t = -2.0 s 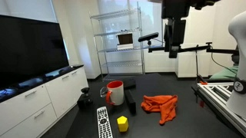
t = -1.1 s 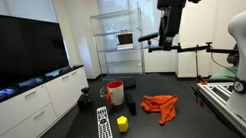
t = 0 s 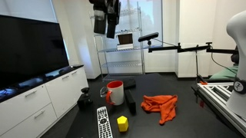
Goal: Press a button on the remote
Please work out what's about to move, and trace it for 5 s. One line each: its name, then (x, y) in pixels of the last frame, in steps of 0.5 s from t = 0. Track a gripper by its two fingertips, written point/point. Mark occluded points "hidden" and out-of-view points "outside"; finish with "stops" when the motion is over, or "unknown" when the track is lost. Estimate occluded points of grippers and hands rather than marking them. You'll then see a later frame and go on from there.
gripper: (110, 38)/(100, 34) (114, 60)/(109, 67) (105, 74)/(104, 84) (95, 82)/(94, 93) (98, 89)/(97, 102) (94, 102)/(93, 117) (91, 103)/(89, 120) (95, 100)/(98, 113) (93, 102)/(96, 111) (94, 105)/(94, 107) (96, 106)/(96, 106)

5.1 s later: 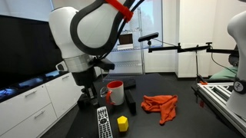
gripper: (97, 106)/(97, 107) (101, 110)/(101, 110) (109, 114)/(109, 114) (108, 118)/(108, 118) (105, 121)/(105, 121) (106, 122)/(106, 122) (106, 123)/(106, 123) (110, 127)/(110, 128) (109, 128)/(109, 128) (108, 127)/(108, 127) (103, 125)/(103, 125)

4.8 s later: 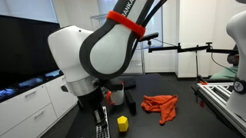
gripper: (105, 126)/(105, 126) (103, 125)/(103, 125) (102, 125)/(102, 125) (101, 126)/(101, 126) (101, 126)/(101, 126) (102, 124)/(102, 124) (102, 123)/(102, 123) (102, 123)/(102, 123) (102, 123)/(102, 123) (102, 122)/(102, 122) (102, 118)/(102, 118)

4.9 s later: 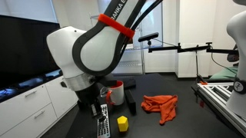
gripper: (102, 119)/(102, 120) (103, 118)/(103, 118) (104, 112)/(104, 112) (113, 96)/(113, 97) (119, 91)/(119, 91) (124, 87)/(124, 87) (127, 85)/(127, 85) (128, 84)/(128, 84) (127, 83)/(129, 86) (126, 79)/(132, 86) (126, 79)/(134, 88)

